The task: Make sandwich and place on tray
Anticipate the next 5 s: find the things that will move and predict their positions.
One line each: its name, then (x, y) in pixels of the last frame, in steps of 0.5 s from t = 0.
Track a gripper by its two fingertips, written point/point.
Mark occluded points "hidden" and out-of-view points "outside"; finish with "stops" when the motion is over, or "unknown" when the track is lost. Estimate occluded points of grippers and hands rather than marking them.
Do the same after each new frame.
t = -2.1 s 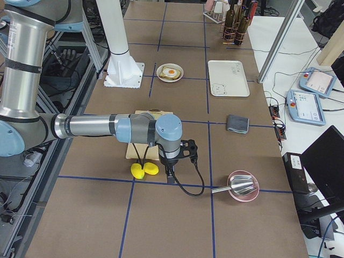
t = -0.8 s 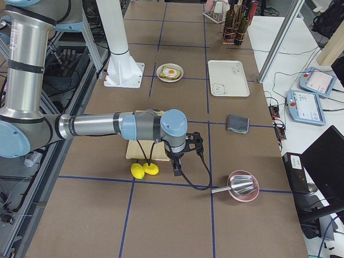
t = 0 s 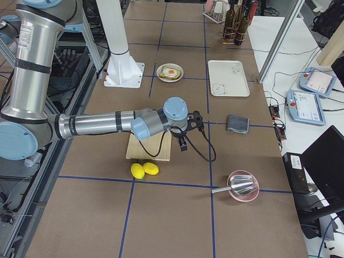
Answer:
plain bread slice: hidden hidden (153, 123) (153, 123) (153, 123) (153, 123) (153, 122) (153, 121) (154, 119) (154, 116) (158, 105)
robot's right gripper: (178, 131)/(183, 147) (173, 119)/(176, 134) (161, 115)/(163, 129) (154, 118)/(155, 130) (153, 122)/(154, 131) (152, 123)/(153, 131) (151, 124)/(152, 129) (151, 125)/(152, 127) (151, 123)/(151, 124) (152, 120)/(152, 121) (154, 113)/(154, 113)

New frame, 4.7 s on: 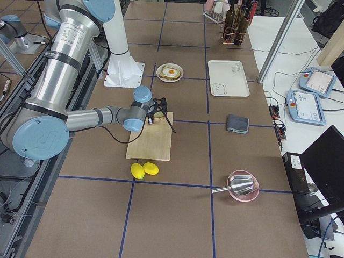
plain bread slice: (154, 115) (160, 100) (165, 85) (170, 70) stops
robot's right gripper: (152, 118)/(152, 119) (156, 107)/(156, 108) (167, 90)/(167, 90) (168, 73)/(168, 73) (166, 69)/(166, 70) (168, 71)/(168, 72) (169, 72)/(169, 72) (171, 70)/(170, 75) (174, 71)/(173, 82) (181, 87)/(184, 97) (182, 117)/(189, 129)

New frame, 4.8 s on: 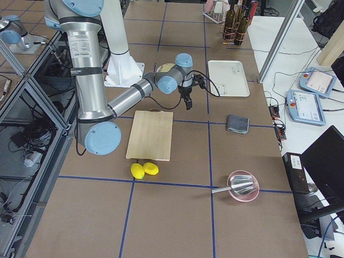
robot's left gripper: outside outside (201, 1)/(196, 3) (194, 18)/(191, 19) (184, 38)/(184, 39) (179, 52)/(179, 55) (176, 60)/(177, 63) (174, 64)/(174, 66) (173, 66)/(173, 66) (173, 66)/(173, 66) (175, 62)/(175, 62)
robot's right gripper: (183, 105)/(189, 116) (175, 140)/(183, 155) (168, 157)/(172, 174) stops

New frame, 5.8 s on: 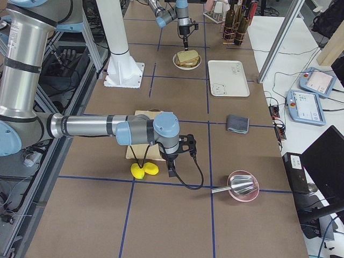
plain bread slice: (188, 56) (203, 60) (218, 64) (226, 67) (228, 69) stops
round white plate: (187, 60) (203, 63) (218, 67) (226, 69) (228, 72) stops
bread slice with fried egg: (187, 60) (203, 63) (218, 67) (226, 69) (228, 72) stops
robot's left gripper: (197, 50)/(197, 50) (213, 53)/(213, 53) (223, 58)/(223, 58) (227, 62)/(227, 62) (228, 63)/(228, 63) (229, 63)/(230, 64) (230, 59)/(231, 63) (226, 52)/(227, 56) (216, 35)/(214, 39) (216, 13)/(212, 19) outside/(203, 5)

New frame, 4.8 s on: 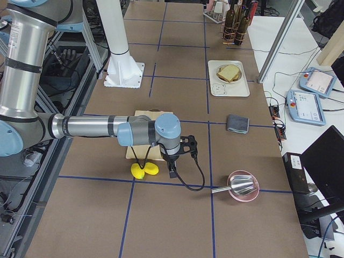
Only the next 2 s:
robot's left gripper: (210, 3)/(208, 8) outside/(196, 2) outside outside outside

